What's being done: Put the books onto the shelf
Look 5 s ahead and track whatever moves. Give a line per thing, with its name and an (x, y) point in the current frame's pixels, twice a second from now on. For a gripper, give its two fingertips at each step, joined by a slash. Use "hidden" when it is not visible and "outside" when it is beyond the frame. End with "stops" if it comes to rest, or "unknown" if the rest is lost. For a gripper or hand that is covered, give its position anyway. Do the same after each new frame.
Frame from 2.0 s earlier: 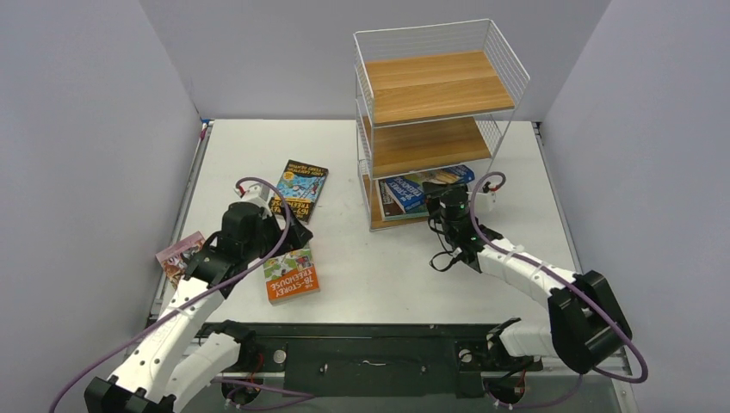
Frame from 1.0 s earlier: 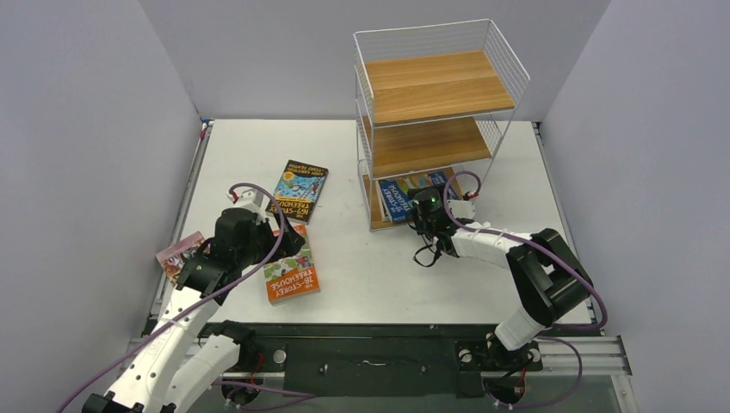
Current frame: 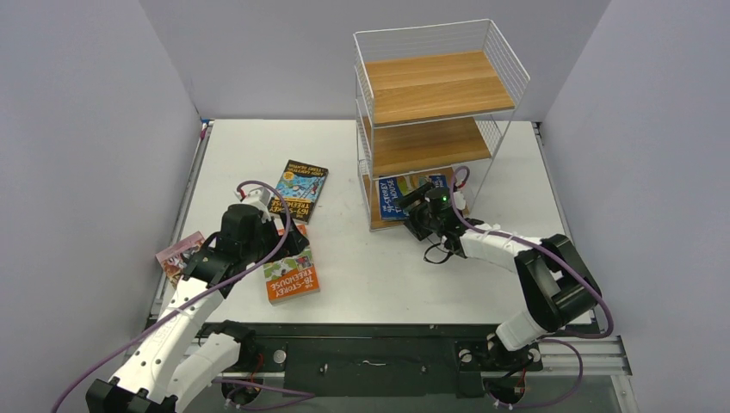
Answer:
robot's right gripper: (395, 201)/(406, 221) (412, 201)/(425, 218) (409, 195)/(422, 210) (416, 200)/(430, 215) (429, 194)/(443, 209) (434, 190)/(448, 206) (433, 195)/(446, 209) (417, 200)/(426, 209) (431, 194)/(439, 203) stops

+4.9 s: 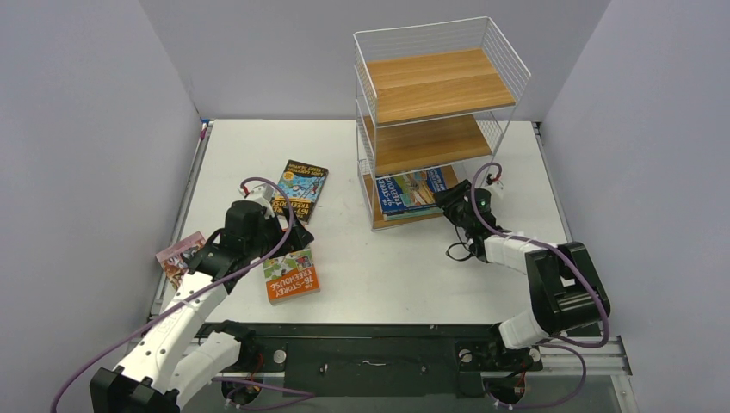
orange book: (290, 264) (290, 264) (290, 264) (305, 251) (328, 258) (353, 271) (377, 284) (397, 275) (416, 258) (441, 197) (460, 161)
robot's left gripper: (287, 243)/(312, 236) (286, 243)/(310, 236) (252, 266)/(281, 248) (285, 265)/(289, 262) (298, 260)/(300, 259) (331, 280)/(333, 280) (361, 288)/(364, 287) (365, 287)/(368, 286) (321, 256)/(348, 248) (301, 253)/(329, 241) (300, 253)/(328, 242)
robot's right gripper: (436, 194)/(444, 203) (402, 203)/(410, 210) (409, 215)/(419, 222) (423, 227)/(434, 234) (420, 231)/(431, 238) (401, 247)/(421, 258) (390, 266)/(403, 278) (396, 277)/(399, 281) (422, 252)/(426, 252) (452, 182)/(454, 185) (476, 147)/(476, 153)

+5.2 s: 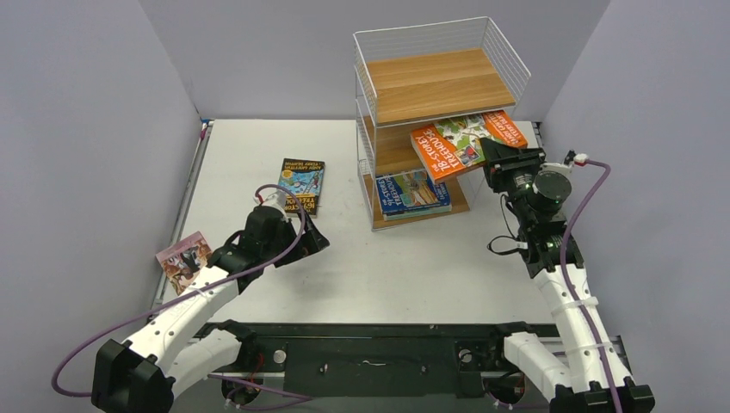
orange book: (469, 144) (447, 143) (440, 143) stops
robot's right gripper: (481, 140)/(481, 147) (458, 140)/(459, 147) (453, 124)/(455, 149) (449, 126)/(453, 153) (451, 132)/(462, 159) (442, 149)/(456, 173) (441, 156)/(458, 178) (435, 153)/(453, 172) (436, 157)/(449, 171) stops

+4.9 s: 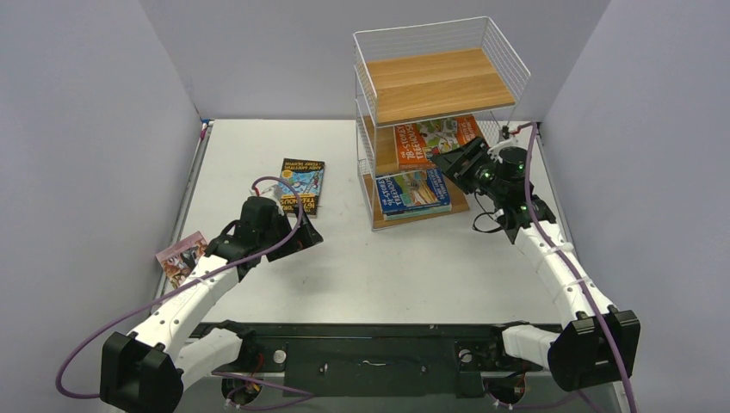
robot's right gripper: (433, 158)/(443, 168) (455, 159)/(461, 165) (469, 164)/(471, 166) (487, 167)/(489, 168) (485, 164)/(487, 166) (482, 157)/(484, 159) (481, 154)/(482, 155) (459, 160)/(462, 162) (451, 159)/(454, 162) (446, 158)/(448, 160) (428, 161)/(431, 163)

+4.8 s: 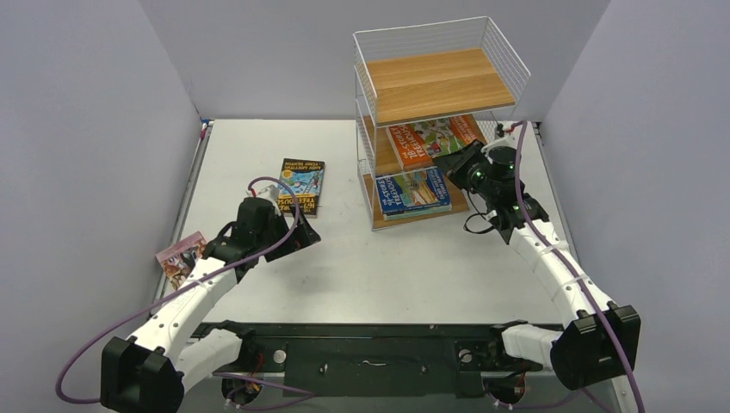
black book with yellow lettering: (299, 187) (299, 187) (299, 187) (299, 187) (299, 187) (299, 192) (315, 257) (317, 268) (323, 271) (337, 268) (344, 270)
robot's left gripper: (291, 248)/(319, 237) (290, 248)/(318, 236) (273, 233)/(303, 218) (267, 155)/(295, 141) (275, 163)/(298, 150) (282, 173)/(299, 163) (302, 227)/(323, 220) (284, 233)/(314, 219) (291, 271)/(317, 259) (315, 265)/(326, 259) (327, 260)/(330, 259)
robot's right gripper: (434, 159)/(436, 161) (425, 162)/(428, 164) (446, 179)/(460, 187) (454, 199)/(469, 207) (450, 204)/(465, 212) (447, 204)/(462, 212) (442, 205)/(457, 214) (398, 258)/(415, 268) (352, 260)/(366, 275) (345, 265)/(356, 278) (355, 262)/(366, 278)

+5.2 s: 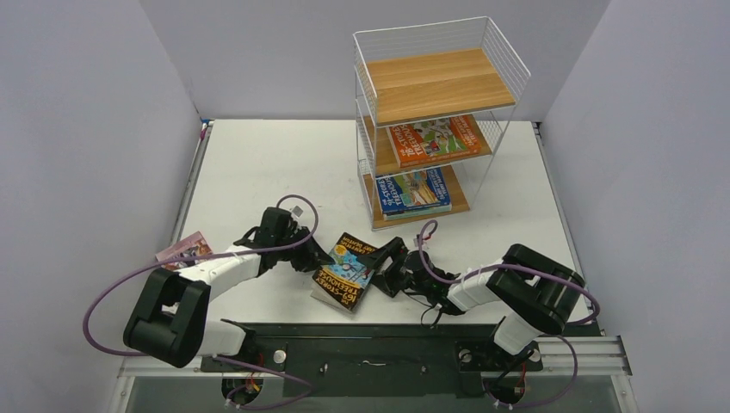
black book with yellow lettering: (347, 272) (348, 272) (348, 269) (360, 269) (413, 230) (427, 205) (424, 192) (437, 166) (449, 140) stops
robot's left gripper: (331, 263)/(333, 261) (330, 265)/(332, 263) (330, 263)/(332, 261) (304, 234)/(321, 219) (288, 232)/(305, 215) (289, 235)/(306, 217) (289, 234)/(306, 217) (289, 234)/(306, 217) (289, 234)/(306, 218) (289, 234)/(305, 217) (283, 233)/(300, 215)
robot's right gripper: (358, 258)/(369, 276) (357, 261)/(363, 271) (353, 266)/(355, 270) (367, 264)/(368, 267) (436, 220)/(439, 223) (435, 201)/(438, 202) (431, 186)/(434, 188) (443, 154)/(443, 158) (457, 136)/(458, 141) (451, 130)/(452, 135) (451, 130)/(451, 135)

